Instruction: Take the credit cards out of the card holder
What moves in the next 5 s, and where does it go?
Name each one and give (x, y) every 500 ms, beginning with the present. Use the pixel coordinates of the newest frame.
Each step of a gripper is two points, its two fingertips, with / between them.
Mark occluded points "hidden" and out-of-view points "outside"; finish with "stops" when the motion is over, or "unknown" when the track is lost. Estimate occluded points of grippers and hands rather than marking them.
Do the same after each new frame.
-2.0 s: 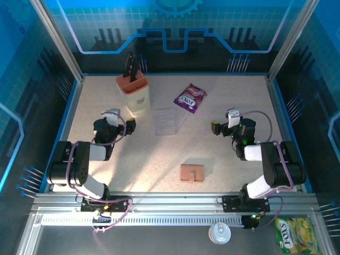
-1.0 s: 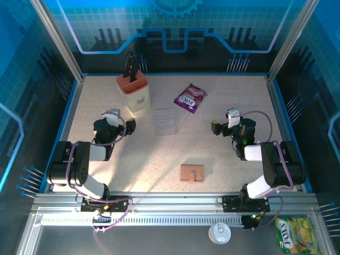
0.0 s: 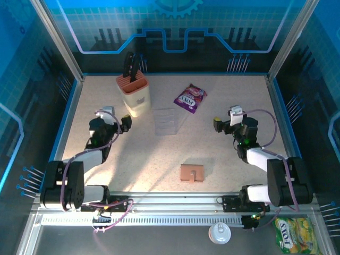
brown leather card holder: (192, 173) (192, 173) (192, 173) (192, 173) (192, 173) (192, 173) (192, 173) (191, 171) (188, 169) (185, 166) (182, 164)
robot's left gripper: (110, 116)/(128, 116) (109, 116)/(126, 112) (107, 125)/(124, 119) (110, 135)/(127, 129) (109, 136)/(127, 131) (109, 136)/(126, 131) (109, 136)/(126, 131) (109, 137)/(127, 131) (110, 137)/(127, 132) (112, 138)/(129, 133) (112, 138)/(130, 133)
robot's right gripper: (217, 117)/(234, 112) (214, 115)/(231, 111) (201, 118)/(214, 116) (188, 126)/(200, 124) (192, 145)/(207, 147) (191, 167)/(203, 178) (184, 171)/(197, 185) (186, 166)/(198, 179) (184, 157)/(196, 168) (176, 151)/(190, 159) (177, 153)/(193, 157)

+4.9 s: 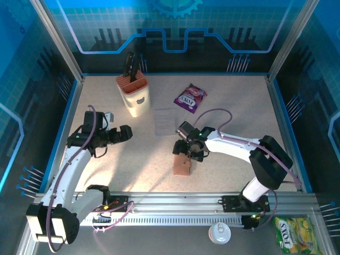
brown leather card holder: (182, 164) (182, 164) (180, 163) (176, 162) (172, 160) (171, 160) stops
robot's left gripper: (112, 138)/(130, 133) (114, 139)/(131, 134) (114, 140)/(132, 135) (114, 140)/(132, 136) (114, 140)/(132, 136) (124, 141)/(140, 134) (142, 152)/(155, 145) (155, 156)/(163, 151) (154, 158)/(160, 155) (153, 160)/(159, 156) (156, 160)/(160, 157)
robot's right gripper: (178, 152)/(194, 157) (173, 156)/(191, 156) (175, 159)/(192, 159) (177, 161)/(191, 161) (167, 156)/(181, 156) (162, 156)/(178, 154) (169, 155)/(183, 153) (171, 157)/(179, 157) (169, 158)/(175, 157) (169, 159)/(175, 158) (170, 158)/(172, 158)

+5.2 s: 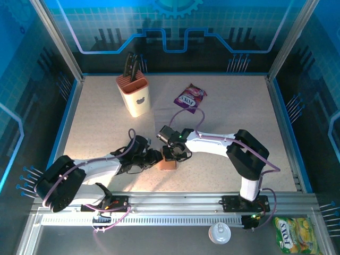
robot's right gripper: (170, 158)/(172, 158) (173, 155)/(177, 155) (173, 157)/(181, 156) (170, 159)/(181, 157) (178, 157)/(185, 157) (178, 159)/(181, 159) (179, 160)/(180, 160) (181, 159)/(182, 159) (182, 155)/(183, 155) (180, 153)/(181, 153) (174, 151)/(175, 151)

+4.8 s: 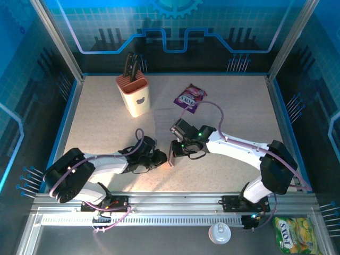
brown leather card holder: (171, 155) (171, 156) (171, 158) (171, 159) (172, 160) (174, 160) (177, 160) (180, 160) (177, 161) (173, 162) (169, 163)
teal credit card: hidden hidden (169, 158) (170, 159) (171, 160) (173, 161) (173, 161) (173, 160) (170, 161) (166, 163) (163, 164)
robot's left gripper: (165, 161)/(167, 160) (164, 162)/(166, 161) (158, 161)/(160, 160) (157, 161)/(159, 160) (159, 159)/(161, 158) (162, 160)/(164, 159) (163, 160)/(165, 159) (162, 161)/(164, 160) (146, 158)/(149, 157) (148, 162)/(150, 161) (152, 166)/(153, 165)
robot's right gripper: (176, 152)/(177, 152) (174, 152)/(175, 151) (173, 154)/(174, 154) (173, 154)/(174, 153) (180, 155)/(181, 154) (191, 153)/(192, 153) (201, 157)/(202, 157) (198, 161)/(199, 161) (189, 161)/(190, 161) stops

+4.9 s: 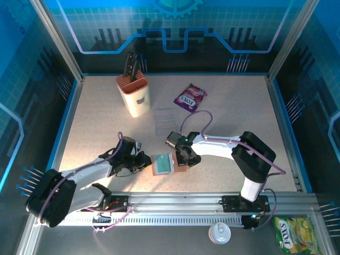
robot's left gripper: (151, 164)/(152, 163) (153, 167)/(153, 166) (156, 163)/(157, 163) (158, 165)/(158, 165) (156, 167)/(156, 167) (155, 167)/(155, 167) (155, 167)/(155, 167) (155, 167)/(155, 167) (155, 167)/(155, 167) (157, 161)/(157, 161) (161, 160)/(161, 160)
robot's right gripper: (187, 162)/(188, 162) (190, 166)/(192, 166) (190, 167)/(196, 166) (191, 165)/(198, 163) (171, 161)/(179, 159) (170, 167)/(182, 163) (180, 171)/(195, 165) (182, 171)/(199, 166) (181, 171)/(199, 167) (179, 164)/(196, 159) (167, 163)/(181, 160)

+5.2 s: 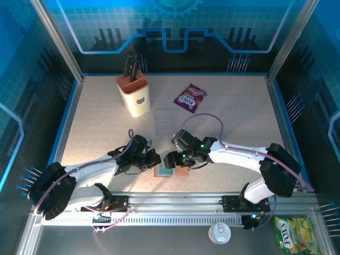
robot's right gripper: (167, 165)/(179, 163) (165, 164)/(173, 164) (165, 166)/(172, 166) (164, 166)/(171, 167) (166, 166)/(173, 166) (167, 165)/(174, 165) (167, 164)/(173, 164) (165, 164)/(171, 164) (166, 163)/(172, 164) (169, 164)/(174, 165) (170, 159)/(176, 160)

